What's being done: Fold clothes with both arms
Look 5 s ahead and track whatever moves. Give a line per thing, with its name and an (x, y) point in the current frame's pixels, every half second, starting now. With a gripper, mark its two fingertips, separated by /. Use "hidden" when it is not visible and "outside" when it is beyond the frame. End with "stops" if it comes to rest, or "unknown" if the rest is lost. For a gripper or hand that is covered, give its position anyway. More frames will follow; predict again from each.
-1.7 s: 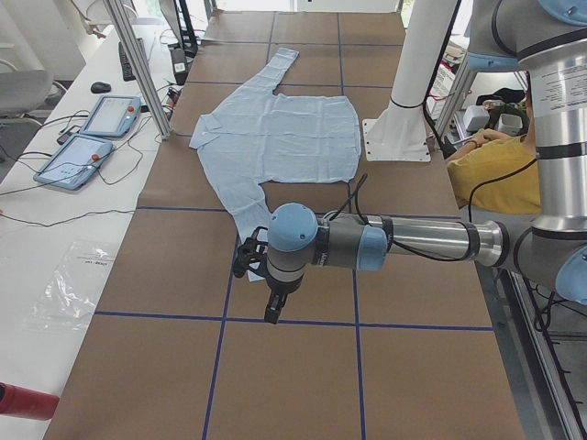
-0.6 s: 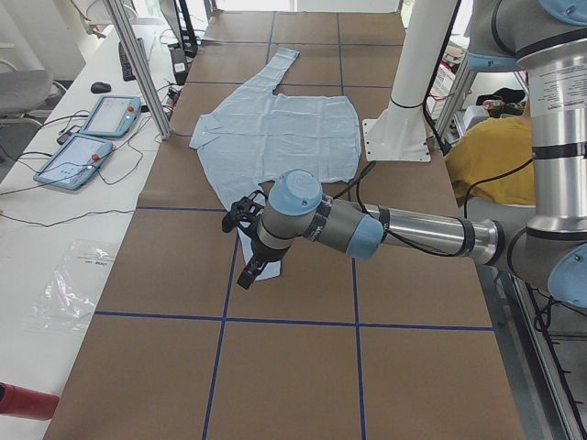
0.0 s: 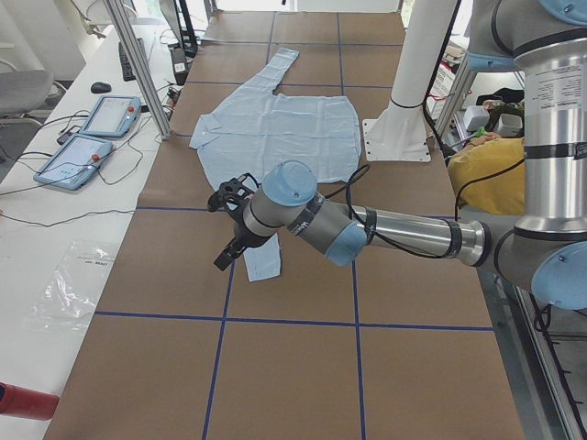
robot's left gripper: (221, 264)/(245, 241) (224, 267)/(247, 243) (224, 267)/(248, 243) (225, 268)/(248, 244) (226, 270)/(249, 246) (226, 272)/(249, 247) (227, 272)/(249, 248) (226, 274)/(249, 249) (224, 279)/(248, 254) stops
robot's right gripper: (283, 7)/(279, 0) (275, 27)/(275, 21) (280, 44)/(282, 40) (287, 53)/(289, 49) (290, 56)/(291, 52) (290, 56)/(291, 53) (289, 55)/(289, 54) (286, 52)/(286, 52) (269, 44)/(269, 44) (249, 60)/(249, 60) (247, 97)/(247, 97)

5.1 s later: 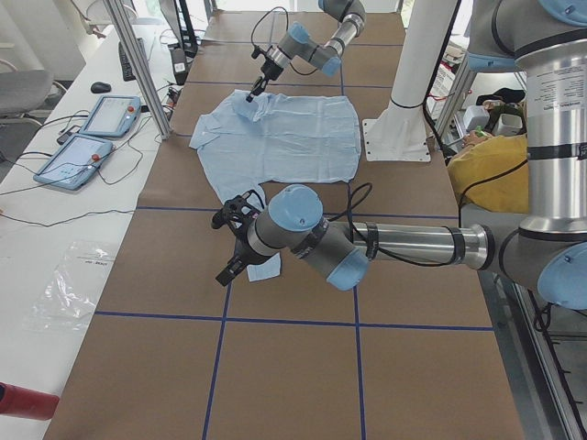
robot's left gripper: (222, 278)/(246, 253) (222, 277)/(246, 253) (222, 278)/(246, 253) (223, 270)/(246, 245) (241, 262)/(256, 235) (257, 267)/(264, 240) (266, 275)/(269, 255) (267, 274)/(270, 255) (272, 272)/(275, 254) stops
robot's right gripper: (248, 103)/(248, 103) (260, 128)/(260, 127) (260, 138)/(259, 130) (233, 108)/(237, 98) (232, 58)/(233, 49) (248, 29)/(247, 21) (258, 25)/(257, 17) stops

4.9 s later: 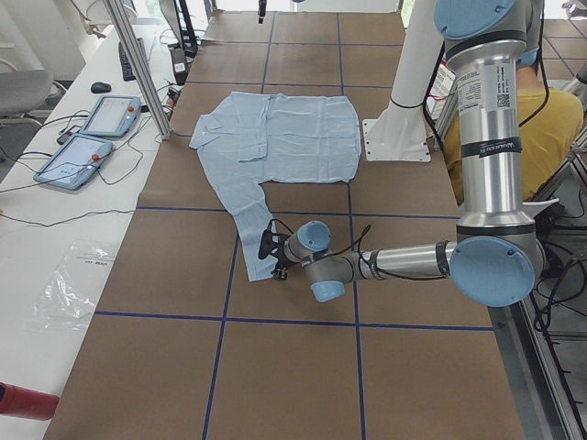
light blue long-sleeved shirt: (271, 152) (271, 152) (271, 152) (271, 151) (272, 150) (273, 145) (276, 141) stops
robot's left gripper: (273, 273)/(277, 255) (274, 275)/(277, 257) (274, 276)/(276, 262) (274, 268)/(275, 267) (269, 232)/(270, 232) (249, 176)/(249, 175) (237, 111)/(237, 111) (254, 100)/(254, 99) (275, 110)/(275, 109) (280, 116)/(283, 101) (278, 128)/(285, 112)
robot's right gripper: (260, 25)/(260, 17) (260, 25)/(260, 17) (260, 25)/(260, 17) (260, 25)/(260, 17) (261, 25)/(260, 17) (261, 24)/(261, 17) (261, 24)/(261, 16) (262, 24)/(261, 17) (262, 24)/(261, 17) (261, 25)/(262, 18) (271, 43)/(274, 35)

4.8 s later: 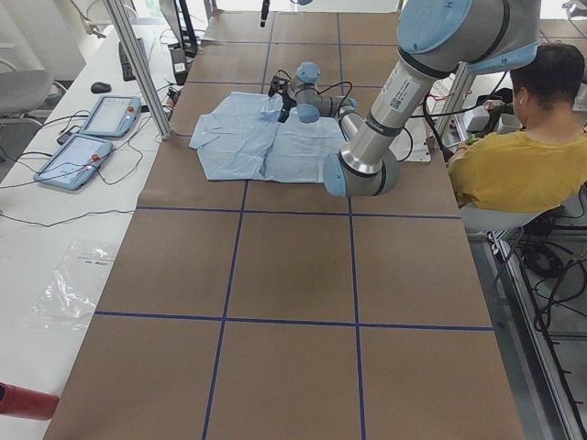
robot's left gripper: (278, 125)/(284, 108) (281, 138)/(290, 122) (297, 166)/(304, 148) (333, 179)/(334, 161) (350, 183)/(349, 172) (351, 181)/(350, 173) (350, 181)/(350, 174) (348, 181)/(348, 176) (347, 176)/(347, 176) (346, 172)/(346, 172) (345, 170)/(345, 170)
robot's right gripper: (265, 34)/(267, 26) (282, 55)/(285, 48) (304, 71)/(307, 63) (322, 79)/(325, 71) (327, 82)/(330, 74) (328, 83)/(330, 74) (328, 83)/(330, 75) (328, 83)/(331, 75) (331, 85)/(333, 77) (339, 90)/(342, 82) (341, 94)/(343, 89)

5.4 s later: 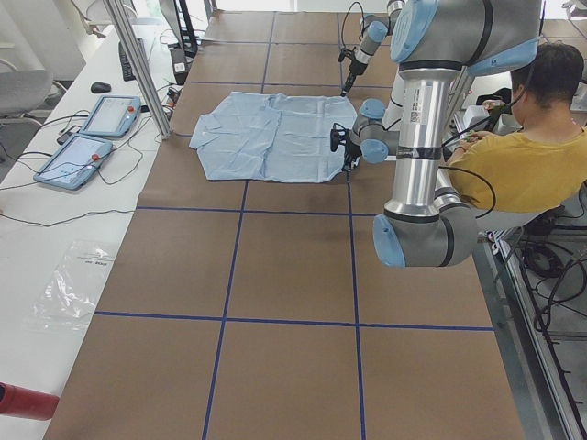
light blue long-sleeved shirt: (276, 137) (276, 137) (276, 137) (276, 137) (275, 137) (283, 130) (286, 131) (283, 134) (278, 136) (273, 137) (272, 138)
robot's left gripper: (344, 170)/(344, 170) (344, 171)/(344, 170) (343, 170)/(343, 170) (343, 170)/(343, 170) (344, 168)/(344, 168) (356, 139)/(356, 139) (359, 111)/(359, 111) (316, 125)/(316, 125) (277, 128)/(277, 128) (253, 145)/(253, 144) (240, 162)/(240, 162)
robot's right gripper: (342, 97)/(343, 91) (340, 101)/(341, 96) (341, 100)/(341, 98) (343, 101)/(343, 98) (343, 99)/(343, 99) (353, 78)/(353, 78) (356, 52)/(356, 52) (327, 52)/(327, 52) (288, 48)/(288, 48) (262, 71)/(262, 71) (252, 83)/(252, 83)

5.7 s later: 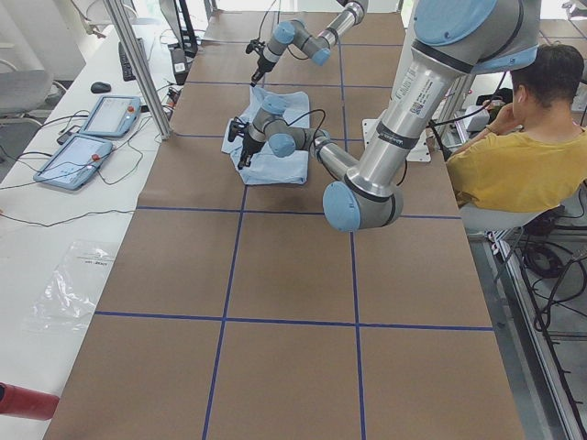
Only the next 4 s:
light blue long-sleeved shirt: (270, 139) (270, 139) (270, 139) (270, 139) (270, 139) (270, 139) (269, 140) (262, 155) (252, 159)
robot's left gripper: (239, 168)/(239, 168) (238, 169)/(239, 165) (254, 168)/(260, 152) (289, 175)/(293, 158) (299, 182)/(303, 165) (302, 179)/(304, 171) (301, 176)/(301, 176) (261, 196)/(261, 195) (210, 195)/(210, 195)
robot's right gripper: (252, 87)/(252, 87) (253, 89)/(255, 87) (251, 86)/(257, 77) (253, 85)/(258, 75) (252, 85)/(258, 75) (252, 85)/(258, 75) (252, 85)/(258, 75) (253, 85)/(258, 76) (256, 89)/(261, 81)

